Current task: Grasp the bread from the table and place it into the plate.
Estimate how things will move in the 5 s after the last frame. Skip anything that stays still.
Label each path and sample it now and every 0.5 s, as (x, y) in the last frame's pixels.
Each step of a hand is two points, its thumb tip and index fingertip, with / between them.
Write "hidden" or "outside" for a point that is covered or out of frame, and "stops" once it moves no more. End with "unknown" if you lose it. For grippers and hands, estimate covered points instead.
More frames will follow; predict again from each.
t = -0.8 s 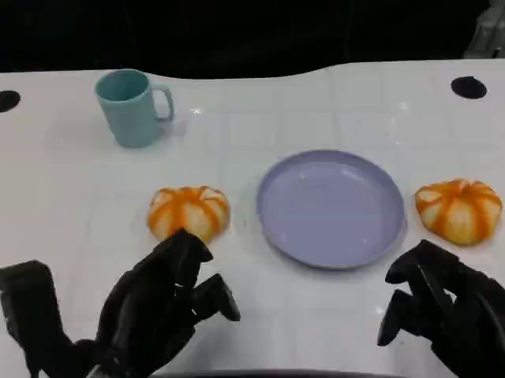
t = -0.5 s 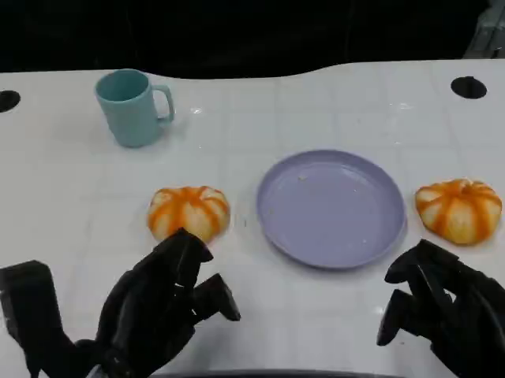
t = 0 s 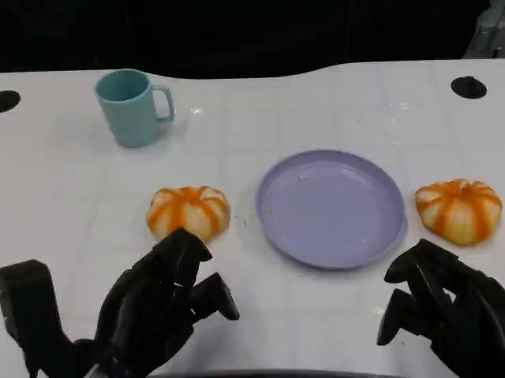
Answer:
orange striped bread roll: (189, 215) (189, 215) (189, 216) (189, 218) (189, 219) (189, 219) (190, 219) (193, 213) (204, 183) (215, 154) (266, 144)
left robot hand: (236, 317)/(210, 257) (236, 259)/(238, 206) (225, 246)/(234, 198) (214, 233)/(230, 190) (204, 220)/(226, 183) (199, 225)/(216, 187) (195, 228)/(209, 190) (198, 224)/(212, 186) (207, 200)/(220, 160) (216, 176)/(227, 134) (260, 172)/(276, 127)

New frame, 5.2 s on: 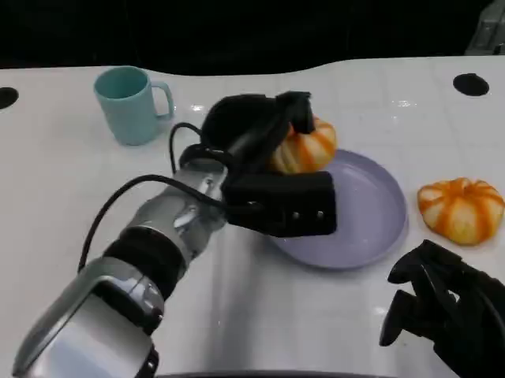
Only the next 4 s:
orange striped bread roll: (297, 146) (328, 178) (323, 211) (326, 225) (327, 229) stops
left robot hand: (286, 175)/(306, 130) (318, 195)/(342, 157) (329, 205)/(354, 170) (338, 189)/(361, 153) (333, 169)/(354, 132) (307, 179)/(320, 135) (262, 233)/(259, 171) (238, 287)/(215, 225) (234, 303)/(210, 240)

